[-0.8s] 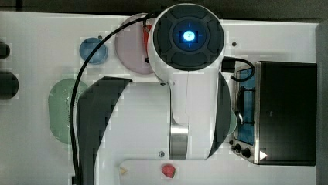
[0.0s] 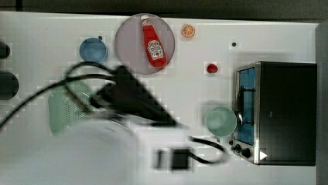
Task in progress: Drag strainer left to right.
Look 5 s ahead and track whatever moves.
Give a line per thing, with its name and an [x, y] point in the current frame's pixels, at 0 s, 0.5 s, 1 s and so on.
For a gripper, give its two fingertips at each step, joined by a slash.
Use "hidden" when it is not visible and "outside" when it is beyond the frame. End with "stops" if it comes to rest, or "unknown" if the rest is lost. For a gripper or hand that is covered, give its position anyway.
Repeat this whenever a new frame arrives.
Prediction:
green oval strainer: [72, 111] [72, 111] [72, 111] [72, 111] [72, 111] [77, 111] [90, 110] [107, 109] [129, 108] [150, 107] [165, 107]
gripper: [153, 130]/[122, 97] [83, 130]/[64, 108] [66, 130]/[58, 106] [71, 115]/[69, 93] [87, 119]/[86, 97] [93, 120]/[93, 99] [108, 122]/[109, 102] [125, 119]/[127, 98] [146, 116]/[148, 95] [164, 116]/[166, 96] [179, 116]/[180, 96]

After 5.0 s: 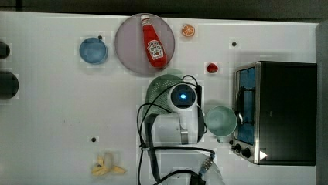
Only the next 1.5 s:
green oval strainer: [167, 107] [178, 110] stops
gripper: [180, 116]/[181, 96] [190, 119]/[191, 99] [195, 108]/[188, 85] [192, 107]/[179, 77]

